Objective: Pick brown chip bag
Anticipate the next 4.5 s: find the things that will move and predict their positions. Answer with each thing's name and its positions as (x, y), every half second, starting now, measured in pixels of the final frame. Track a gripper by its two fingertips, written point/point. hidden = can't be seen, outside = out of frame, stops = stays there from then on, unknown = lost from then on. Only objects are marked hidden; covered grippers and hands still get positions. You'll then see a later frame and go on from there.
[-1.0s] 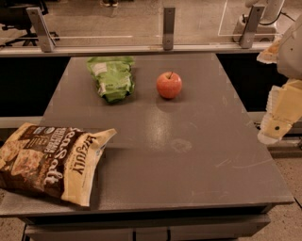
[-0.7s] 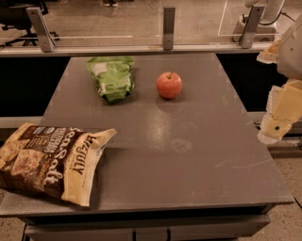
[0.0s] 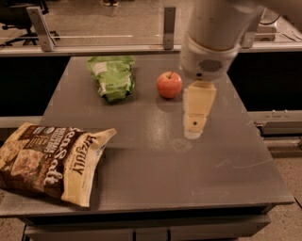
brown chip bag: (50, 162) (50, 162) (50, 162) (50, 162) (50, 162) (50, 162) (48, 160) (45, 156) (42, 147) (38, 133)
robot gripper: (192, 137)/(188, 64) (141, 146)/(135, 74) (124, 147)/(118, 75) (121, 156)/(107, 88) (113, 172)/(79, 107) (104, 176)/(60, 124) (94, 171)/(68, 139) (82, 159)/(72, 146) (72, 137)/(67, 132) (63, 112)/(58, 106)

